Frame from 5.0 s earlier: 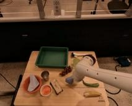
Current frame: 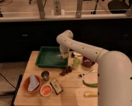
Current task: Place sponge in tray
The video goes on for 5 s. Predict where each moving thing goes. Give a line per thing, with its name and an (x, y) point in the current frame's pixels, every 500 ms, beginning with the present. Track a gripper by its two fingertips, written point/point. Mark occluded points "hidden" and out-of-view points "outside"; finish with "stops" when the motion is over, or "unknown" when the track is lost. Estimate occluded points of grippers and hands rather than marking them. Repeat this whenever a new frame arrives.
blue sponge: (60, 57) (60, 57) (60, 57) (59, 56) (59, 56) (58, 56) (58, 56) (58, 56) (57, 56) stops
robot's right gripper: (63, 58)/(63, 57) (63, 58)/(62, 57) (62, 58)/(62, 57) (62, 58)/(62, 57) (61, 57)/(61, 57) (61, 57)/(61, 57) (60, 57)/(60, 57) stops

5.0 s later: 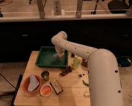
robot's right gripper: (60, 57)/(59, 56) (59, 57)/(59, 56) (59, 57)/(59, 56) (59, 56)/(59, 56) (59, 56)/(59, 56) (60, 56)/(59, 55) (60, 56)/(59, 55) (60, 56)/(60, 55) (60, 56)/(60, 55) (62, 59)/(58, 53) (63, 60)/(56, 51)

